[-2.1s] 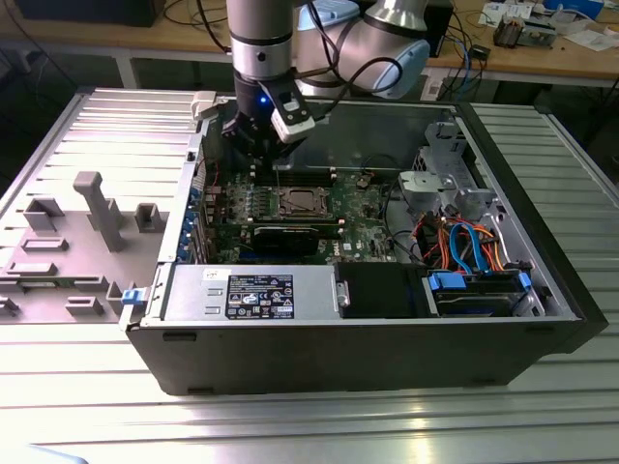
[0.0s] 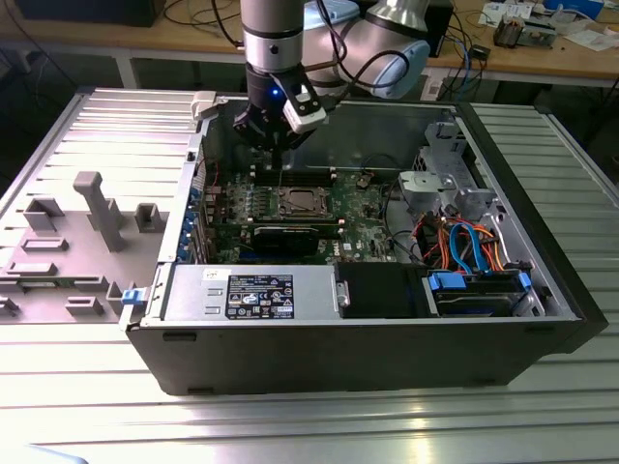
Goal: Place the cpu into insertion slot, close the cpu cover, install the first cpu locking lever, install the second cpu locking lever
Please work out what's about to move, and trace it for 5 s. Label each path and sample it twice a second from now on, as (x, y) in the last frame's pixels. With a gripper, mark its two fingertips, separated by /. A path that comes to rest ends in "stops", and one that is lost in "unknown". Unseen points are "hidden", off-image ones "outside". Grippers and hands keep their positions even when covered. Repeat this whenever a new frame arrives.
metal CPU locking lever: (280, 178) (290, 178) (296, 179) stops
gripper: (277, 167)/(277, 167) (280, 167)/(280, 167) (280, 167)/(280, 167) (281, 167)/(280, 167) (281, 167)/(280, 167) (281, 167)/(280, 167) (285, 170)/(285, 170) (289, 171)/(288, 171) stops

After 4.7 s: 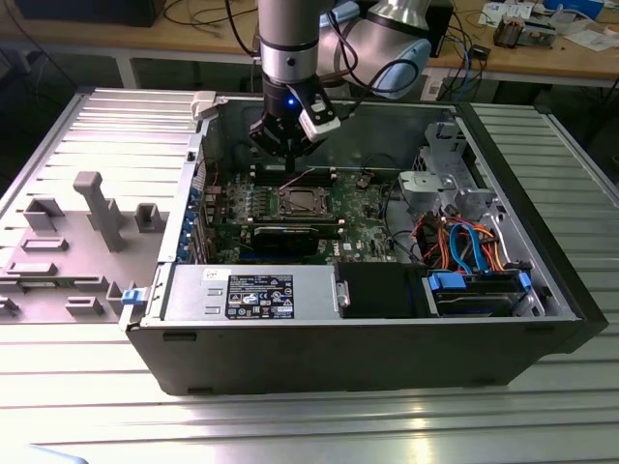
gripper: (290, 172)/(290, 172) (290, 173)/(290, 173) (290, 174)/(290, 174) (291, 175)/(290, 175) (293, 174)/(293, 174) (297, 175)/(297, 175) (300, 175)/(299, 175) (301, 176)/(300, 176) (303, 177)/(303, 177) (304, 177)/(303, 177) (308, 178)/(308, 178)

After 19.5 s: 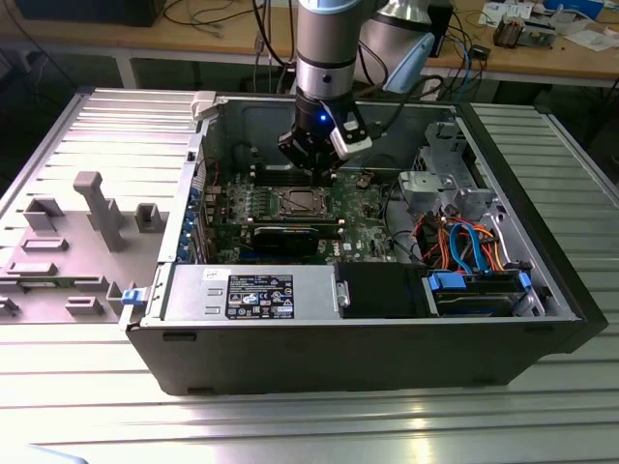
gripper: (316, 185)/(315, 185) (316, 188)/(316, 188) (316, 189)/(316, 189) (317, 186)/(316, 186) (317, 188)/(316, 188) (317, 193)/(317, 193) (318, 197)/(317, 197) (318, 200)/(318, 200) (318, 199)/(318, 199) (316, 202)/(315, 202) (312, 206)/(312, 206)

